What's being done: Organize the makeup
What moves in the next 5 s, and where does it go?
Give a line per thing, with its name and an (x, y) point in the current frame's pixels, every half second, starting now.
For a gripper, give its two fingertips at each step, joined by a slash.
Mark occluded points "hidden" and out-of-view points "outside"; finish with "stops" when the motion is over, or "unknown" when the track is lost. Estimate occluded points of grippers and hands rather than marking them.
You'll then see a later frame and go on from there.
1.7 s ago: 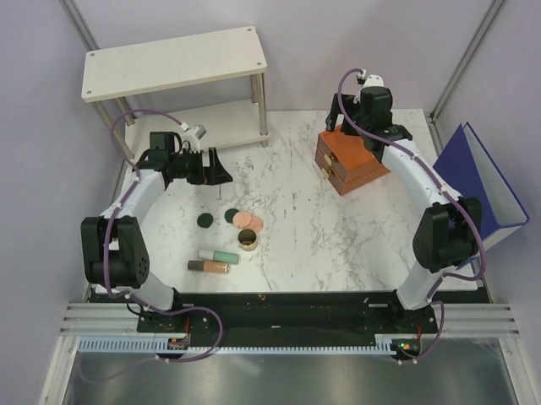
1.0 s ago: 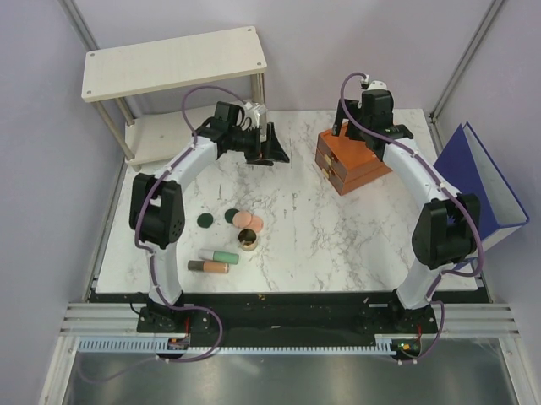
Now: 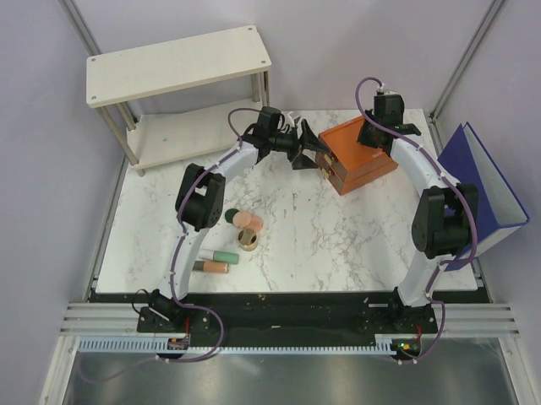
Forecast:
clear upper drawer: (352, 151) (352, 151) (352, 151) (352, 151) (337, 158) (321, 165) (318, 167) stops
robot's left gripper: (318, 167)/(328, 152) (324, 166)/(331, 156) (330, 164)/(333, 158) (331, 163)/(333, 158) (311, 171)/(314, 166) (292, 178)/(295, 174) (276, 188)/(291, 175) (235, 190)/(259, 183) (200, 206)/(228, 209) (202, 208)/(226, 221) (212, 217)/(227, 237)
robot's right gripper: (362, 139)/(362, 139) (361, 139)/(361, 139) (361, 138)/(361, 138) (360, 137)/(360, 137) (359, 136)/(359, 136) (358, 134)/(358, 134) (358, 134)/(358, 134) (358, 134)/(358, 134) (357, 134)/(357, 134) (355, 132)/(355, 132) (353, 130)/(353, 130)

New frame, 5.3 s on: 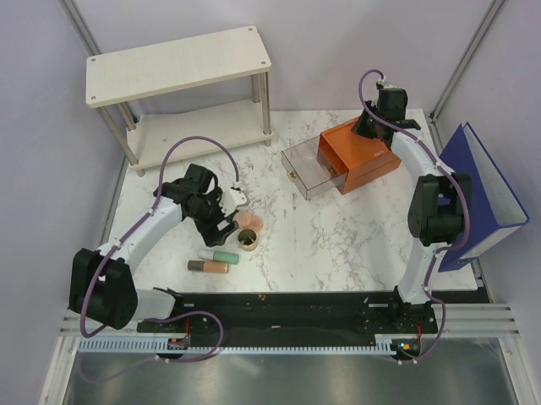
green tube with white cap: (219, 256) (219, 256) (221, 249) (222, 245) hidden hidden hidden (306, 151) (319, 158) (319, 167) (318, 177)
robot's left gripper: (213, 220)/(223, 243) (215, 235)/(221, 258) (217, 240)/(220, 255) (222, 241)/(224, 250) (223, 240)/(225, 249) (234, 205)/(237, 214) (268, 151)/(273, 160) (304, 147)/(307, 156) (319, 157)/(321, 166) (317, 163)/(320, 175) (313, 150)/(319, 171)
robot's right gripper: (353, 130)/(353, 130) (350, 129)/(350, 129) (350, 128)/(350, 128) (348, 126)/(348, 126) (348, 125)/(348, 125) (348, 126)/(348, 126) (349, 126)/(349, 126) (362, 133)/(362, 133) (367, 137)/(367, 137) stops

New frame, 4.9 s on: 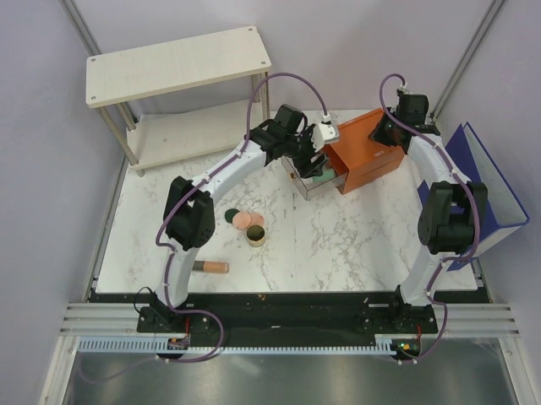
tan foundation tube with dark cap: (208, 267) (208, 267) (208, 267) (208, 267) (208, 266) (230, 217) (277, 157) (305, 146) (314, 152) (318, 150) (321, 148)
robot's left gripper: (316, 156)/(322, 175) (267, 176)/(270, 202) (223, 234)/(222, 260) (211, 257)/(211, 280) (210, 265)/(211, 271) (225, 224)/(228, 232) (287, 143)/(291, 151) (315, 144)/(318, 152) (314, 147)/(319, 162) (300, 144)/(307, 161) (278, 183)/(285, 201)

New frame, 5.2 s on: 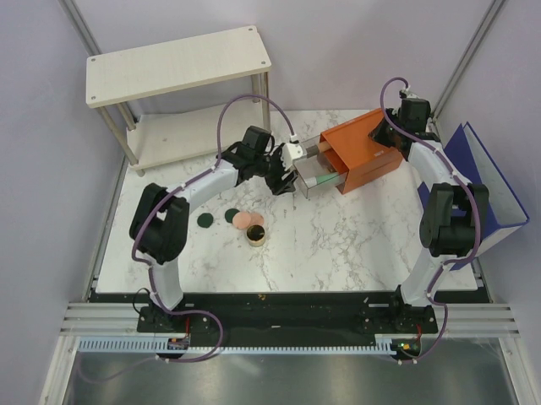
clear upper drawer: (318, 166) (341, 156) (353, 151) stops
clear lower drawer: (352, 164) (352, 164) (352, 164) (352, 164) (352, 164) (352, 164) (352, 164) (352, 164) (352, 164) (351, 164) (336, 171)
green tube with white cap: (322, 180) (342, 170) hidden hidden hidden hidden hidden hidden hidden hidden hidden
robot's left gripper: (289, 173)/(295, 191) (314, 155)/(322, 171) (328, 152)/(339, 169) (283, 154)/(302, 153) (298, 174)/(313, 161) (305, 189)/(317, 171) (321, 186)/(327, 174) (326, 180)/(330, 171) (329, 174)/(331, 170) (326, 173)/(327, 172) (312, 178)/(312, 177)

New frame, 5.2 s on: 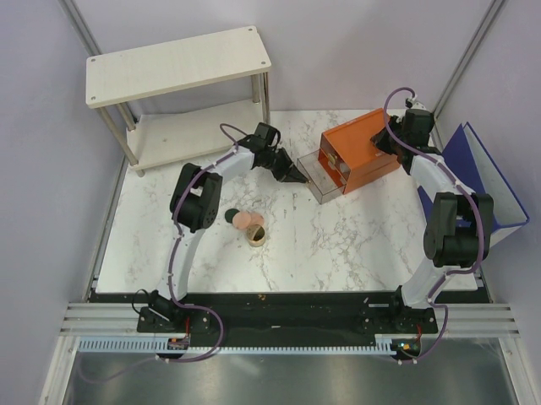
clear lower drawer: (330, 173) (319, 178) (315, 180) stops
round jar with gold lid: (256, 235) (256, 235) (256, 235) (256, 235) (256, 235) (256, 235) (255, 236) (259, 227) (276, 197) (295, 176) (310, 178)
robot's left gripper: (303, 182)/(304, 181) (292, 187)/(292, 187) (274, 186)/(284, 179) (247, 171)/(264, 168) (250, 219)/(267, 224) (250, 223)/(267, 229) (245, 233)/(263, 241) (245, 238)/(261, 245) (251, 225)/(267, 232) (296, 167)/(313, 172) (307, 181)/(322, 183)

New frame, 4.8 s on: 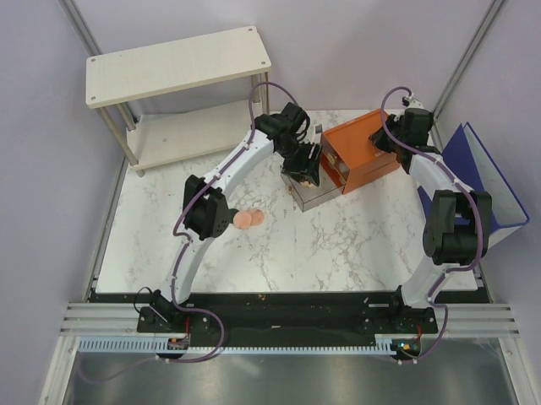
round jar with gold lid: (309, 178) (313, 179) (319, 180) (324, 185) stops
dark green round puff: hidden hidden hidden hidden hidden (205, 220) (205, 220) (203, 220) (228, 196) (278, 160) (303, 176)
robot's left gripper: (303, 183)/(318, 185) (309, 183)/(324, 185) (313, 178)/(328, 180) (310, 180)/(331, 183) (265, 162)/(289, 166) (207, 220)/(215, 218) (203, 221)/(210, 219) (203, 223)/(207, 223) (229, 192)/(230, 192) (280, 163)/(282, 163) (301, 171)/(311, 168)

